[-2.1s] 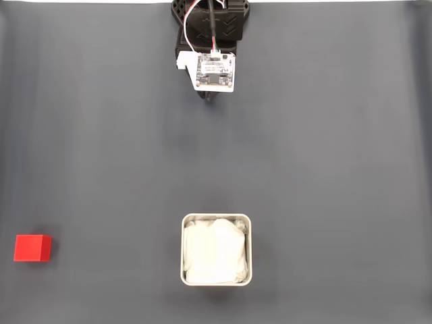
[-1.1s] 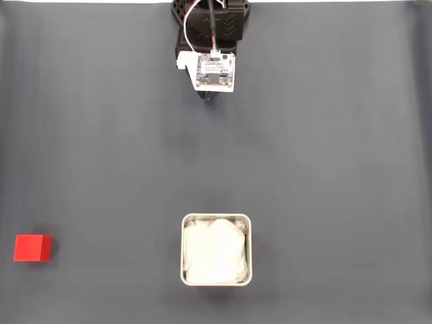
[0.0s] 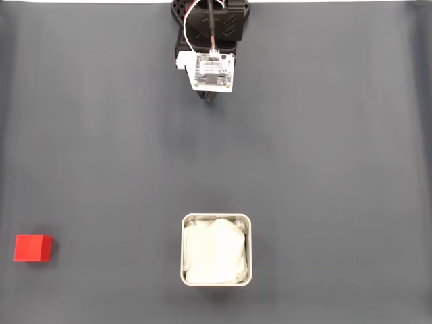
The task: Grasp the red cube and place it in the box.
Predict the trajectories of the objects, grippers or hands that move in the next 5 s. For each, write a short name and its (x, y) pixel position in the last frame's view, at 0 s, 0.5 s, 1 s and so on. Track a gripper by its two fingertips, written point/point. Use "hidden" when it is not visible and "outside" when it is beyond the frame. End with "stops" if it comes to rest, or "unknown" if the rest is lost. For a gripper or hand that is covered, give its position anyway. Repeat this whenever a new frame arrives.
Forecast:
black robot gripper: (203, 99)/(209, 101) (208, 122)/(216, 122) (205, 116)/(215, 116) (187, 126)/(196, 128) (130, 133)/(138, 137) (84, 142)/(95, 152) (49, 161)/(82, 187) (28, 188)/(80, 223) (16, 213)/(73, 249) (9, 222)/(62, 259) (6, 226)/(57, 263)

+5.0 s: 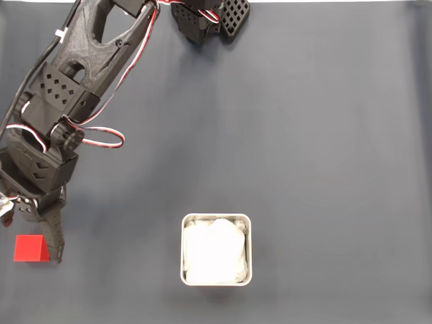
red cube: (32, 248) (32, 248) (32, 248) (33, 248) (34, 249) (38, 253) (42, 256) (45, 258) (49, 260) (52, 262) (53, 262)
black robot gripper: (6, 226)/(57, 263) (7, 232)/(58, 268) (9, 235)/(58, 271) (11, 237)/(59, 274) (16, 238)/(65, 276) (21, 240)/(72, 279) (26, 242)/(77, 280) (28, 244)/(79, 281) (28, 248)/(79, 284) (27, 252)/(79, 287) (16, 252)/(70, 287)

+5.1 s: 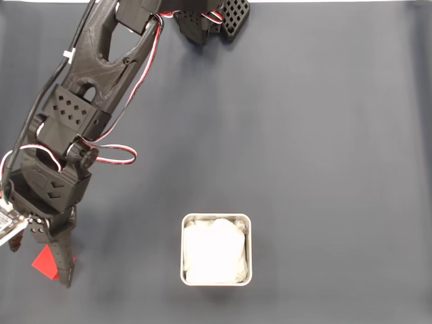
red cube: (53, 262) (52, 261) (52, 261) (52, 261) (53, 262) (57, 266) (61, 269) (110, 267) (161, 257) (196, 247) (211, 241)
black robot gripper: (13, 251)/(67, 287) (26, 250)/(78, 283) (30, 252)/(76, 282) (35, 255)/(73, 280) (38, 258)/(72, 280) (42, 261)/(75, 282) (45, 265)/(78, 283) (93, 264)/(130, 279) (143, 258)/(181, 267) (178, 250)/(216, 255) (193, 245)/(230, 249)

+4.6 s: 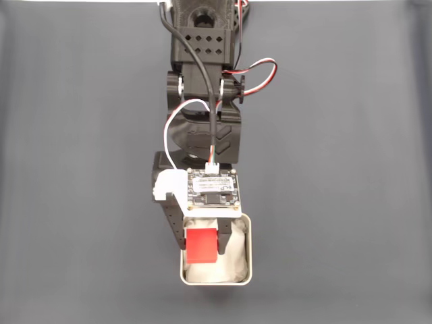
red cube: (202, 246) (213, 240) (214, 241) (214, 243) (221, 247) (218, 243) stops
black robot gripper: (183, 249)/(221, 254) (196, 244)/(232, 248) (197, 245)/(233, 250) (197, 247)/(233, 252) (197, 249)/(263, 247) (198, 250)/(288, 240) (197, 252)/(293, 239) (197, 252)/(273, 247) (205, 191)/(214, 192) (206, 135)/(213, 138) (206, 100)/(213, 104)

